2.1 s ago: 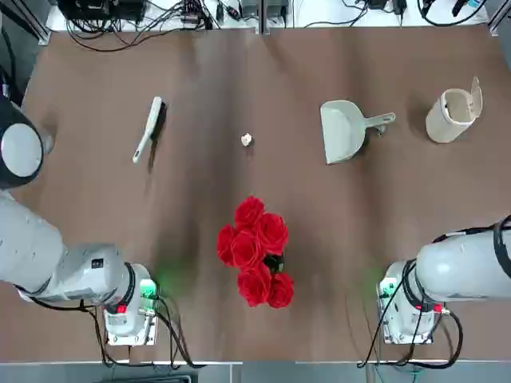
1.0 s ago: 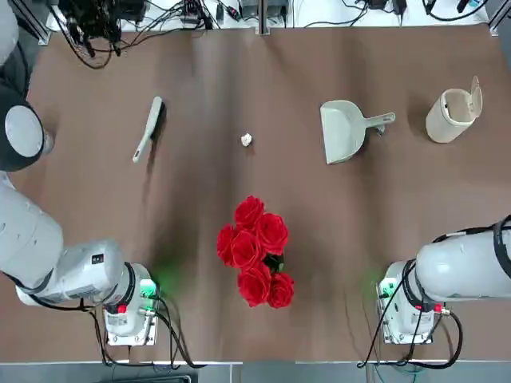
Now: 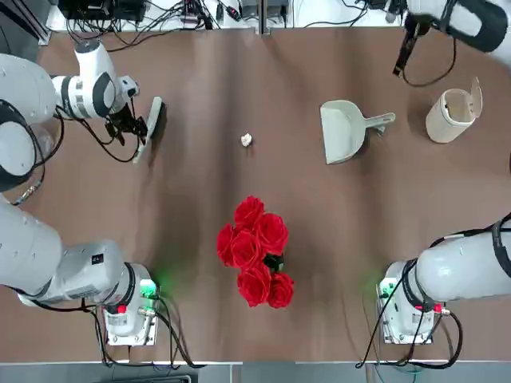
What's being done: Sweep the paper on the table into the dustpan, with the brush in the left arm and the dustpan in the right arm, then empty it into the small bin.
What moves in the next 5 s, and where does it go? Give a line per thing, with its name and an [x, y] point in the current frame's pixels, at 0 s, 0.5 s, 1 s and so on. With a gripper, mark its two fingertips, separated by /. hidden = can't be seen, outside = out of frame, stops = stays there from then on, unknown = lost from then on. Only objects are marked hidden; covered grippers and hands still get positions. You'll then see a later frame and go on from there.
white hand brush with black bristles: [151, 128] [151, 128] [151, 128] [151, 128] [151, 128] [151, 126] [148, 120] [160, 104] [188, 116] [219, 136] [242, 147]
pale green dustpan: [347, 130] [347, 130] [347, 130] [347, 130] [347, 130] [347, 128] [346, 120] [336, 103] [320, 106] [303, 114] [292, 122]
left gripper: [123, 144]/[145, 144] [129, 151]/[148, 151] [133, 148]/[149, 148] [133, 149]/[147, 150] [135, 149]/[145, 150] [137, 148]/[146, 150] [136, 142]/[145, 143] [147, 125]/[155, 127] [175, 137]/[183, 138] [207, 156]/[215, 157] [232, 168]/[240, 168]
right gripper: [395, 75]/[398, 65] [397, 105]/[399, 94] [386, 122]/[386, 111] [382, 128]/[382, 116] [381, 130]/[381, 119] [379, 126]/[379, 119] [378, 120]/[378, 113] [369, 100]/[369, 93] [352, 103]/[351, 95] [333, 112]/[332, 104] [320, 119]/[319, 111]

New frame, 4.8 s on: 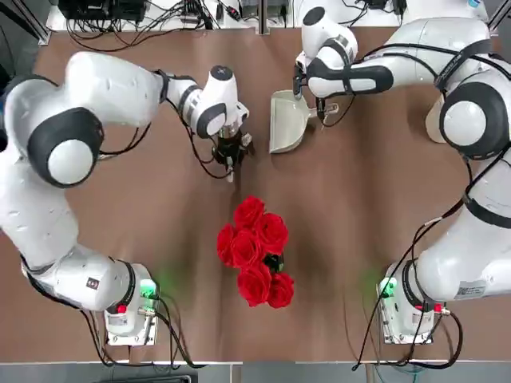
white hand brush with black bristles: [237, 148] [248, 147] [259, 148] [269, 148] [270, 137] [237, 114] [205, 91] [154, 87] [147, 100] [141, 114] [141, 118]
pale green dustpan: [293, 120] [290, 124] [288, 126] [287, 126] [288, 125] [289, 117] [290, 109] [290, 104] [305, 87] [320, 71] [355, 56]
crumpled white paper ball: [247, 140] hidden hidden hidden hidden hidden [281, 123] [281, 121] [295, 103] [309, 84] [341, 66]
left gripper: [227, 168]/[235, 168] [241, 168]/[249, 168] [251, 168]/[259, 168] [262, 170]/[270, 170] [263, 159]/[270, 159] [230, 138]/[238, 139] [197, 117]/[205, 118] [144, 111]/[152, 113] [136, 123]/[144, 125] [128, 136]/[136, 138] [127, 140]/[135, 142]
right gripper: [322, 117]/[321, 109] [318, 122]/[317, 114] [316, 124]/[315, 116] [315, 124]/[315, 117] [316, 123]/[315, 115] [317, 117]/[316, 109] [318, 111]/[318, 103] [319, 106]/[319, 98] [335, 96]/[336, 88] [351, 86]/[353, 78] [386, 74]/[389, 66]

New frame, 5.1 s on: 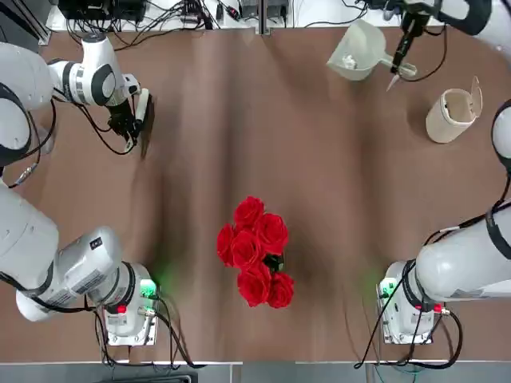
pale green dustpan: [363, 53] [388, 44] [407, 39] [416, 37] [426, 35] [426, 44] [430, 41] [434, 42] [437, 41] [438, 43] [434, 54]
crumpled white paper ball: [349, 62] [371, 49] [390, 40] [401, 31] [415, 21] hidden hidden hidden hidden hidden hidden
left gripper: [128, 140]/[136, 143] [130, 140]/[139, 143] [128, 132]/[143, 134] [120, 101]/[142, 102] [103, 58]/[128, 59] [85, 28]/[112, 28] outside outside outside outside outside
right gripper: [394, 72]/[397, 64] [414, 69]/[417, 61] [427, 66]/[430, 59] [432, 63]/[434, 56] [435, 60]/[439, 57] [428, 69]/[434, 68] [429, 66]/[434, 67] [429, 64]/[434, 65] [424, 61]/[430, 65] [420, 60]/[426, 65] [414, 68]/[420, 73]

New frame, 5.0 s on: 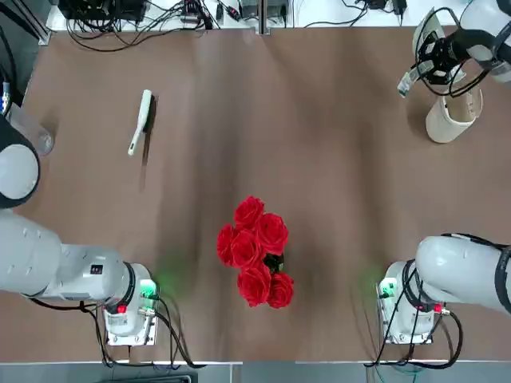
pale green dustpan: [434, 54] [437, 65] [438, 69] [439, 75] [439, 77] [441, 76] [444, 75] [449, 73] [454, 72] [455, 69] [443, 65]
right gripper: [414, 68]/[420, 73] [418, 76]/[422, 84] [421, 78]/[424, 87] [422, 82]/[425, 91] [424, 79]/[426, 89] [431, 72]/[432, 83] [440, 66]/[440, 78] [449, 60]/[448, 73] [457, 55]/[455, 67] [461, 51]/[459, 63] [446, 52]/[445, 65]

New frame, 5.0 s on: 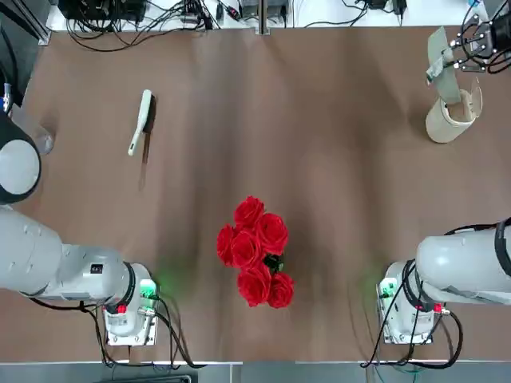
pale green dustpan: [443, 65] [428, 53] [398, 32] [371, 29] [343, 46] [327, 82] [320, 108] [327, 122] [339, 123] [343, 126] [343, 127]
right gripper: [446, 52]/[445, 65] [426, 52]/[430, 63] [400, 49]/[407, 55] [386, 59]/[391, 55] [370, 73]/[374, 66] [359, 96]/[361, 87] [354, 110]/[354, 102] [360, 118]/[359, 110] [373, 120]/[372, 112] [375, 123]/[375, 114] [376, 125]/[375, 115]

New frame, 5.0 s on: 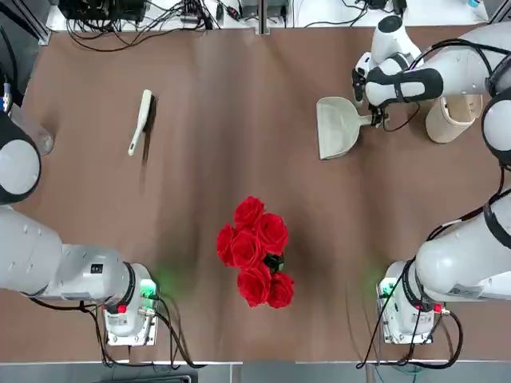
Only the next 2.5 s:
right gripper: [376, 125]/[375, 115] [382, 109]/[382, 97] [401, 68]/[403, 57] [414, 46]/[417, 37] [428, 23]/[431, 17] [438, 6]/[442, 1]

